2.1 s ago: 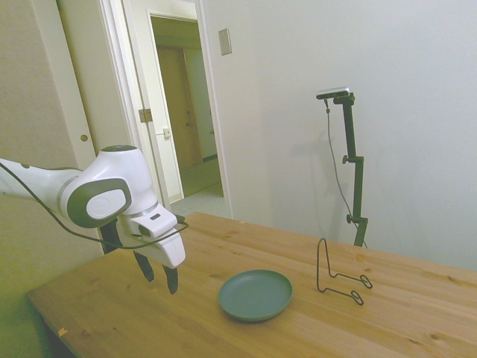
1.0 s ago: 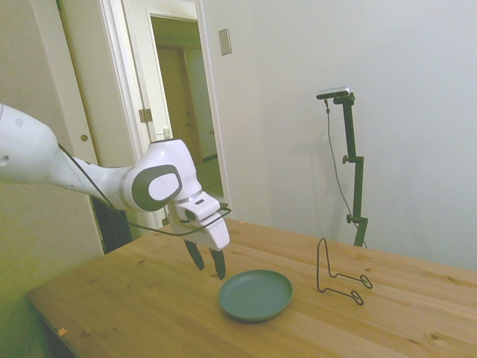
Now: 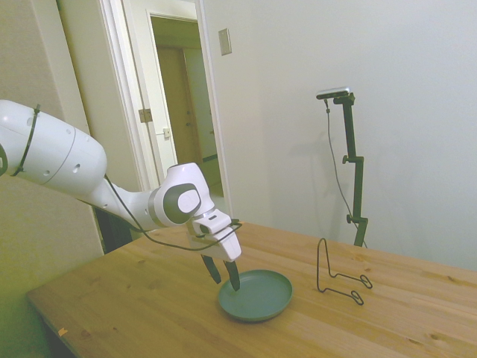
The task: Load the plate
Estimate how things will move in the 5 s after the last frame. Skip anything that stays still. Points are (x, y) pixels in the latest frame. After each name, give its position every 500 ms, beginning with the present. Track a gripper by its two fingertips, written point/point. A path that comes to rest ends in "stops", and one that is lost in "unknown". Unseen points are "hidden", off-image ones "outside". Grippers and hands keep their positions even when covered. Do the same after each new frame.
teal plate: (255, 295) (255, 295) (255, 295) (261, 298) (259, 297) (257, 296) (250, 276) (254, 258) (274, 245) (292, 236) (309, 230)
gripper: (235, 285)/(219, 279) (239, 287)/(223, 282) (242, 288)/(227, 283) (240, 289)/(232, 286) (239, 288)/(238, 287) (234, 273)/(234, 273) (209, 248)/(209, 248) (219, 231)/(219, 231) (237, 214)/(236, 214) (265, 207)/(265, 207) (281, 199)/(281, 199)

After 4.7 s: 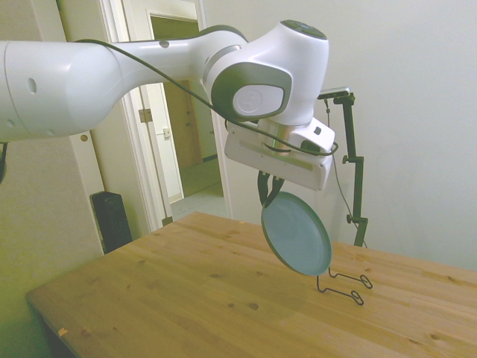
teal plate: (296, 233) (317, 227) (328, 224) (327, 229) (326, 235) (325, 240) (324, 245) (324, 248) (328, 251) (331, 255) (332, 257)
gripper: (266, 204)/(266, 204) (289, 196)/(289, 196) (301, 195)/(301, 195) (305, 196)/(305, 196) (306, 203)/(306, 203) (305, 210)/(305, 210) (305, 215)/(305, 215) (306, 219)/(306, 219) (310, 220)/(310, 220) (313, 224)/(313, 224) (314, 225)/(314, 225)

